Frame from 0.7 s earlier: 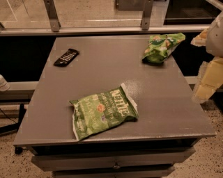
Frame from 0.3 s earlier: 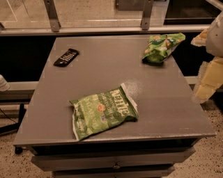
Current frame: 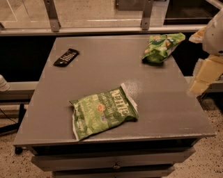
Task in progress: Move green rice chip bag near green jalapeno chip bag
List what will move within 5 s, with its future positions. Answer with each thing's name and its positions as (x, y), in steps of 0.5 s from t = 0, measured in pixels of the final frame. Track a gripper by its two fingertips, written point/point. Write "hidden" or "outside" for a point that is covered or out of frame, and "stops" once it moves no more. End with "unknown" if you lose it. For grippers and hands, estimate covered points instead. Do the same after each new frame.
green rice chip bag: (161, 48) (161, 48) (161, 48) (161, 48) (161, 48) (160, 48) (159, 50) (159, 53) (158, 59) (157, 68) (156, 81)
robot gripper with yellow fingers: (189, 95)/(190, 40) (171, 81)/(179, 34) (156, 67)/(170, 26) (151, 62)/(167, 23) (149, 61)/(163, 27) (148, 60)/(158, 34) (147, 58)/(154, 40) (148, 58)/(150, 48) (149, 63)/(149, 55) (151, 71)/(150, 62) (153, 83)/(152, 74)

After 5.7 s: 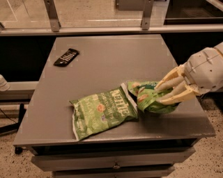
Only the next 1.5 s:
green rice chip bag: (154, 97) (148, 103) (146, 106) (147, 108)
green Kettle jalapeno chip bag: (103, 111) (98, 113) (97, 114) (96, 114)
robot gripper with yellow fingers: (157, 100)/(155, 89) (151, 108)/(148, 98) (156, 120)/(144, 91) (167, 133)/(142, 76)

